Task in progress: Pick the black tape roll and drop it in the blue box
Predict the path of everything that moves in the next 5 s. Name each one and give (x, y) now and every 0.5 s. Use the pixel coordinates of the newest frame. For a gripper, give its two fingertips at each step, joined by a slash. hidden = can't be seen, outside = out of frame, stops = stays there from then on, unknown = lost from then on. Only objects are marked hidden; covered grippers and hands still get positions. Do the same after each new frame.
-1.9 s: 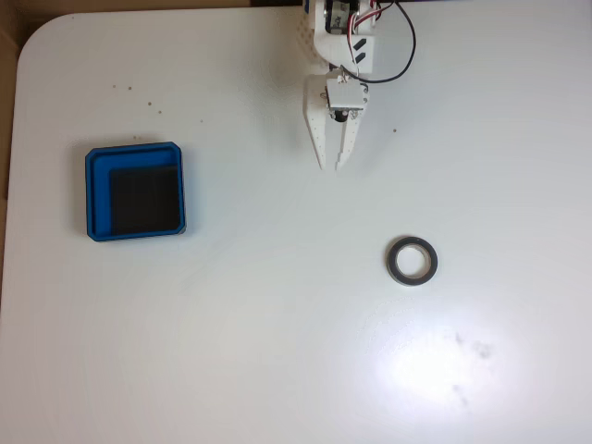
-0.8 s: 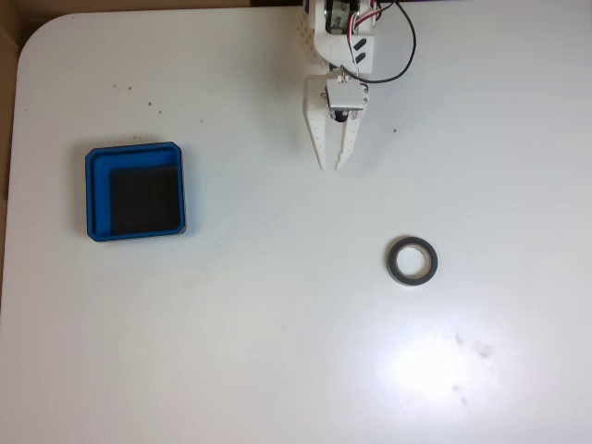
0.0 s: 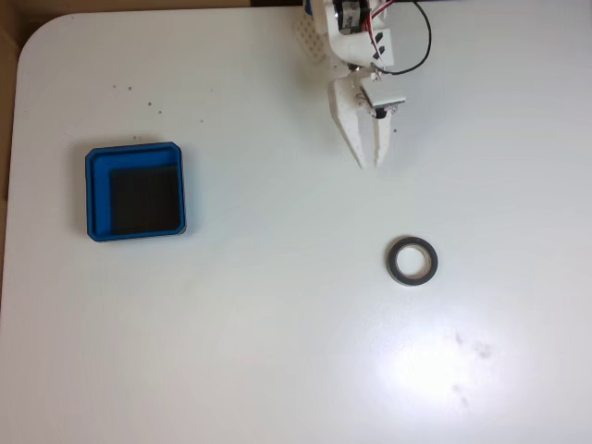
gripper: (378, 167)/(377, 168) (393, 166)/(392, 166) (410, 202)/(410, 203) (423, 256)/(423, 256) (415, 262)/(415, 263) (409, 270)/(406, 292) (400, 271)/(401, 294) (399, 271)/(402, 294) (396, 273)/(399, 296) stops

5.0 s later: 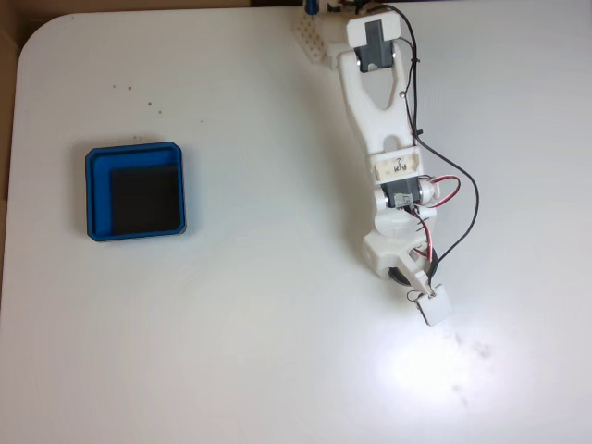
black tape roll: (412, 261) (409, 263) (410, 257) (352, 258) (246, 236) (169, 201) (138, 180) (136, 179) (135, 179) (134, 179) (139, 189)
gripper: (395, 273)/(397, 293) (395, 272)/(395, 273) (395, 260)/(395, 260) (367, 270)/(367, 270) (221, 239)/(221, 239) (137, 184)/(137, 184) (123, 170)/(123, 170) (117, 163)/(117, 163) (120, 165)/(120, 165) (120, 171)/(120, 171) (119, 171)/(116, 171)

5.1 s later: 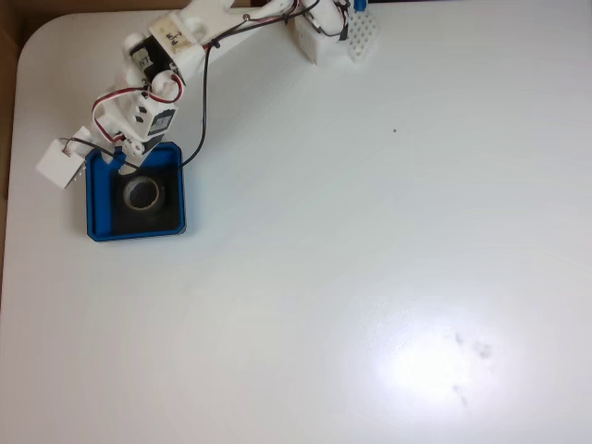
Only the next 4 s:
gripper: (119, 172)/(111, 172) (127, 162)/(112, 162) (166, 135)/(151, 133) (202, 121)/(187, 112) (215, 118)/(198, 107) (232, 133)/(216, 124) (329, 170)/(318, 171) (362, 167)/(362, 167) (362, 167)/(362, 167)

